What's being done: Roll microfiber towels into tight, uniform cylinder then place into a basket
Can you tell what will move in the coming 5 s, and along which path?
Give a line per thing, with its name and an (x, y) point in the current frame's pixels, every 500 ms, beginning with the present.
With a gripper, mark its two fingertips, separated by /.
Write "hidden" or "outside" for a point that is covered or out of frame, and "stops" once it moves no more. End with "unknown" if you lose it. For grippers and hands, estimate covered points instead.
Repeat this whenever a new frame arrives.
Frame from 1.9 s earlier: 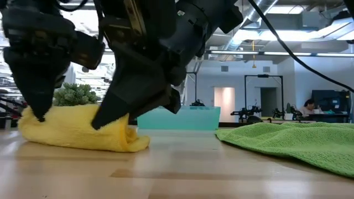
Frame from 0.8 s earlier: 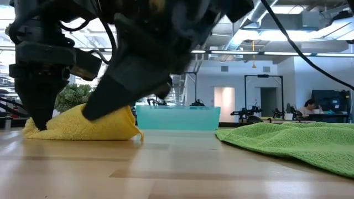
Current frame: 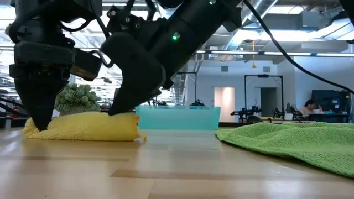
robot's left gripper: (37, 134)/(37, 134) (35, 134)/(35, 134) (36, 127)/(34, 125) (44, 92)/(42, 88) (72, 70)/(68, 63) (62, 126)/(59, 126) (59, 138)/(56, 139) (58, 138)/(56, 140) (56, 140)/(54, 141) stops
robot's right gripper: (111, 117)/(111, 117) (119, 124)/(120, 124) (126, 130)/(126, 130) (130, 133)/(130, 132) (130, 133)/(130, 133) (130, 134)/(130, 134) (129, 135)/(131, 135) (166, 106)/(166, 105) (224, 98)/(224, 97) (179, 74)/(182, 78) (142, 92)/(156, 111)

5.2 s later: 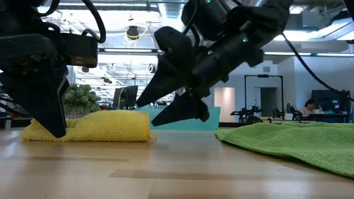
yellow microfiber towel: (90, 127) (90, 128) (91, 129) (93, 128) (93, 125) (92, 124) (92, 124) (93, 125) (106, 119) (118, 113) (132, 107)
robot's left gripper: (56, 140)/(53, 141) (56, 140)/(53, 141) (63, 138)/(60, 140) (76, 126)/(73, 128) (73, 71)/(71, 69) (56, 91)/(55, 88) (63, 121)/(66, 111) (66, 131)/(70, 116) (70, 131)/(70, 130) (77, 113)/(77, 112) (116, 94)/(116, 93)
robot's right gripper: (132, 104)/(148, 123) (120, 127)/(138, 145) (130, 140)/(137, 146) (136, 145)/(137, 146) (136, 146)/(137, 146) (136, 146)/(137, 146) (135, 145)/(137, 146) (136, 146)/(136, 146) (136, 146)/(137, 146) (139, 138)/(139, 139) (161, 105)/(162, 106)

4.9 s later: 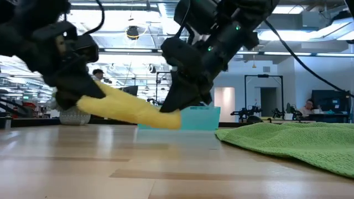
yellow microfiber towel: (128, 108) (147, 102) (165, 96) (174, 98) (178, 106) (182, 113) (183, 116) (184, 117) stops
robot's left gripper: (107, 97)/(107, 96) (144, 79)/(144, 78) (152, 80)/(152, 80) (161, 104)/(162, 104) (159, 111)/(159, 111) (160, 111)/(161, 110) (160, 108)/(163, 106) (162, 102)/(165, 100) (158, 98)/(160, 96) (147, 78)/(149, 76) (144, 71)/(143, 66)
robot's right gripper: (159, 113)/(160, 113) (171, 96)/(171, 96) (179, 88)/(179, 88) (190, 97)/(191, 97) (193, 112)/(193, 112) (195, 113)/(195, 113) (197, 115)/(198, 115) (196, 115)/(198, 115) (196, 103)/(201, 103) (215, 73)/(217, 76) (248, 95)/(247, 99)

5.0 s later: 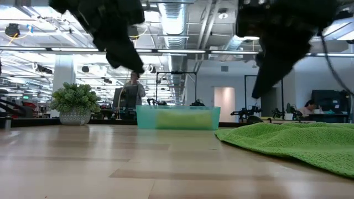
green microfiber towel: (299, 143) (299, 143) (299, 143) (297, 143) (287, 145) (275, 147) (275, 147) (275, 147) (275, 147) (272, 148) (266, 149)
robot's left gripper: (144, 71)/(143, 66) (147, 49)/(146, 41) (140, 58)/(136, 51) (132, 71)/(129, 66) (133, 70)/(130, 65) (135, 68)/(132, 63) (158, 65)/(155, 61) (185, 98)/(184, 95) (176, 124)/(175, 123) (159, 141)/(159, 142) (144, 131)/(143, 131)
robot's right gripper: (248, 95)/(247, 99) (233, 125)/(235, 124) (216, 86)/(220, 89) (224, 131)/(229, 130) (177, 135)/(184, 136) (171, 104)/(177, 104) (251, 105)/(251, 101) (317, 108)/(313, 103) outside (338, 75)/(338, 73) (327, 78)/(328, 77)

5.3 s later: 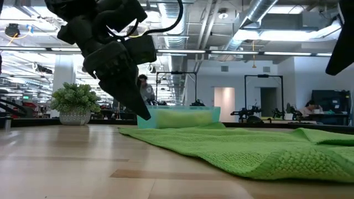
green microfiber towel: (262, 150) (262, 150) (262, 150) (262, 150) (263, 149) (264, 148) (265, 148) (265, 148) (265, 148) (267, 148) (270, 148)
robot's right gripper: (324, 78)/(325, 79) (303, 79)/(304, 81) (332, 122)/(327, 115) (338, 145)/(330, 134) (344, 156)/(337, 146) (343, 149)/(342, 148) (346, 130)/(345, 129) (342, 131)/(340, 127) (351, 129)/(351, 128) outside outside

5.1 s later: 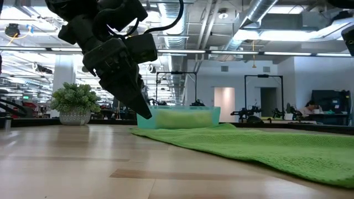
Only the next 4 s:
green microfiber towel: (271, 148) (271, 148) (271, 148) (271, 148) (271, 148) (255, 151) (239, 154) (191, 147) (180, 155)
robot's left gripper: (150, 116)/(148, 114) (173, 88)/(171, 81) (192, 40)/(189, 28) (210, 46)/(211, 36) (282, 107)/(291, 106) (276, 151)/(285, 155) (177, 165)/(166, 171) (74, 164)/(47, 173) (57, 107)/(19, 108)
robot's right gripper: outside outside (272, 58)/(280, 54) (256, 51)/(265, 48) (259, 55)/(268, 52) stops

